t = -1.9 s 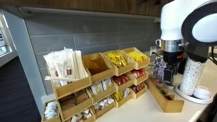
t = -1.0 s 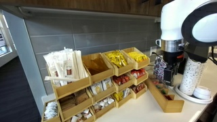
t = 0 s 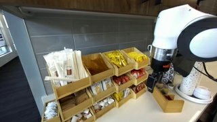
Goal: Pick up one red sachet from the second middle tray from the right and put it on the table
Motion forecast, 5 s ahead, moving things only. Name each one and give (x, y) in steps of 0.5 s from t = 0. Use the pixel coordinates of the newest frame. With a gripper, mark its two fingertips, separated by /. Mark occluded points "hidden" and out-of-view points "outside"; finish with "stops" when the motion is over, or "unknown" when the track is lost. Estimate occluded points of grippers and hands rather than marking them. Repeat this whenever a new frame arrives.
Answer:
gripper: (159, 82)/(151, 91) (148, 85)/(138, 92) (145, 83)/(135, 90) (138, 83)/(128, 87) (135, 83)/(124, 85) (134, 83)/(124, 85) (132, 80)/(121, 82) (130, 78)/(121, 80) (129, 79)/(122, 81) (126, 80)/(123, 81) (126, 79)/(122, 81)

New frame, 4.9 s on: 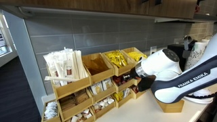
red sachet: (121, 79) (121, 79) (121, 79) (121, 79) (124, 77) (127, 77) (130, 80) (133, 84) (137, 95) (139, 107) (143, 115)
gripper: (126, 79)/(122, 81) (124, 81)/(124, 81) (124, 80)/(123, 80) (122, 79)/(122, 79) (123, 77)/(123, 77) (126, 78)/(125, 78) (129, 77)/(129, 77) (133, 81)/(133, 81) (138, 94)/(138, 94) (139, 107)/(139, 107) (145, 110)/(144, 112)

